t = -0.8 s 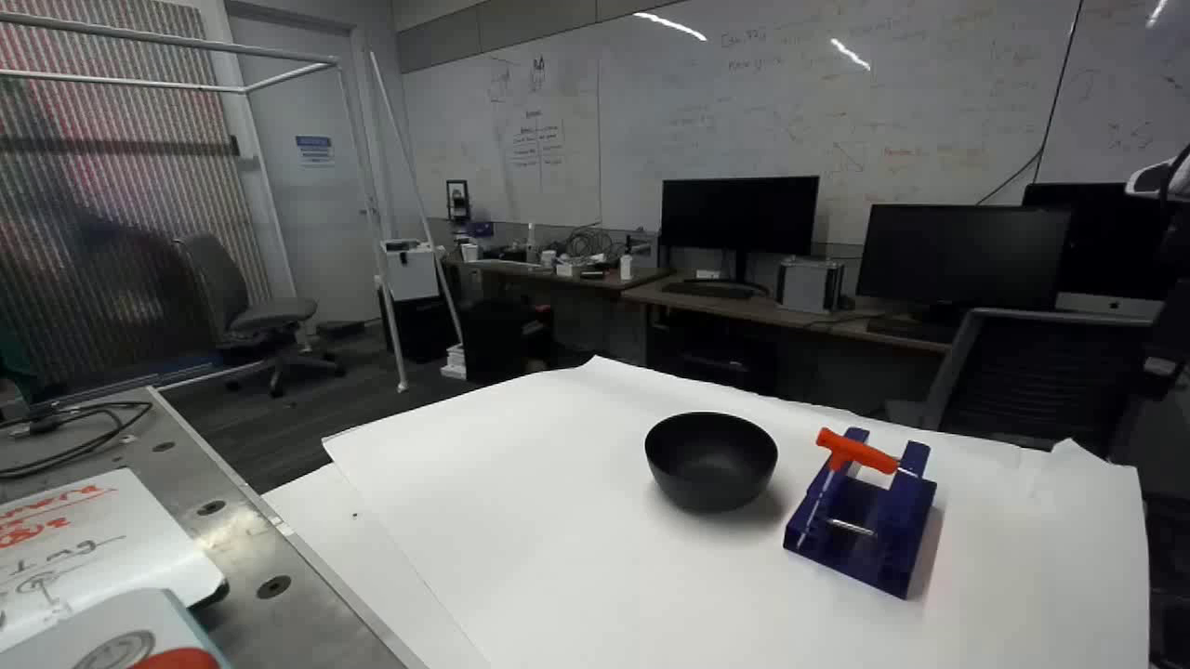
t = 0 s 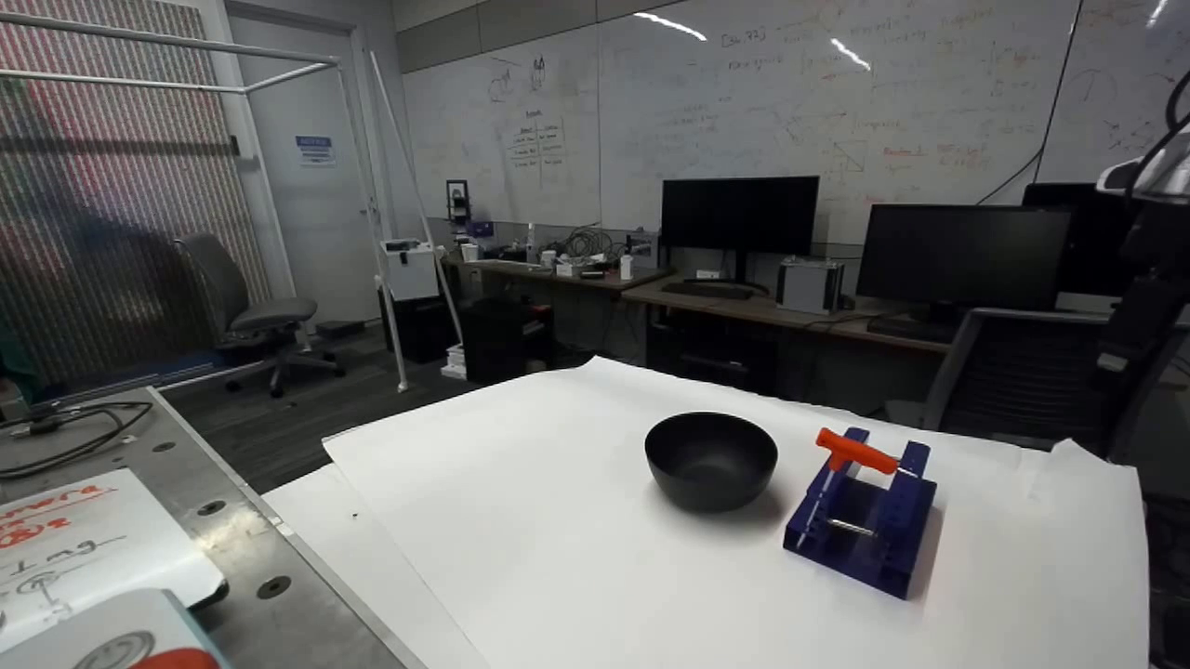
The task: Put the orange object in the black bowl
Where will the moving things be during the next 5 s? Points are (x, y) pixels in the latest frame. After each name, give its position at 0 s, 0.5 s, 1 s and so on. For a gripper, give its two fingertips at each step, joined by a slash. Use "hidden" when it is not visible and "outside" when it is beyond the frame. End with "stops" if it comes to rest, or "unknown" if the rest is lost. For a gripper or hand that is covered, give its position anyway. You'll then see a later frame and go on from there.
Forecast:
orange T-handle hex key: (848, 466) (848, 466) (848, 466) (848, 466) (853, 452) (858, 438) (861, 385) (821, 369) (776, 389) (750, 400) (737, 413)
gripper: (1112, 383)/(1097, 396) (986, 412)/(964, 439) (930, 463)/(909, 504) (880, 459)/(857, 503) (844, 450)/(826, 477) (851, 447)/(844, 457) (855, 375)/(846, 381) (828, 357)/(816, 357) (760, 402)/(747, 400) (728, 407)/(715, 404) (740, 418)/(729, 415)

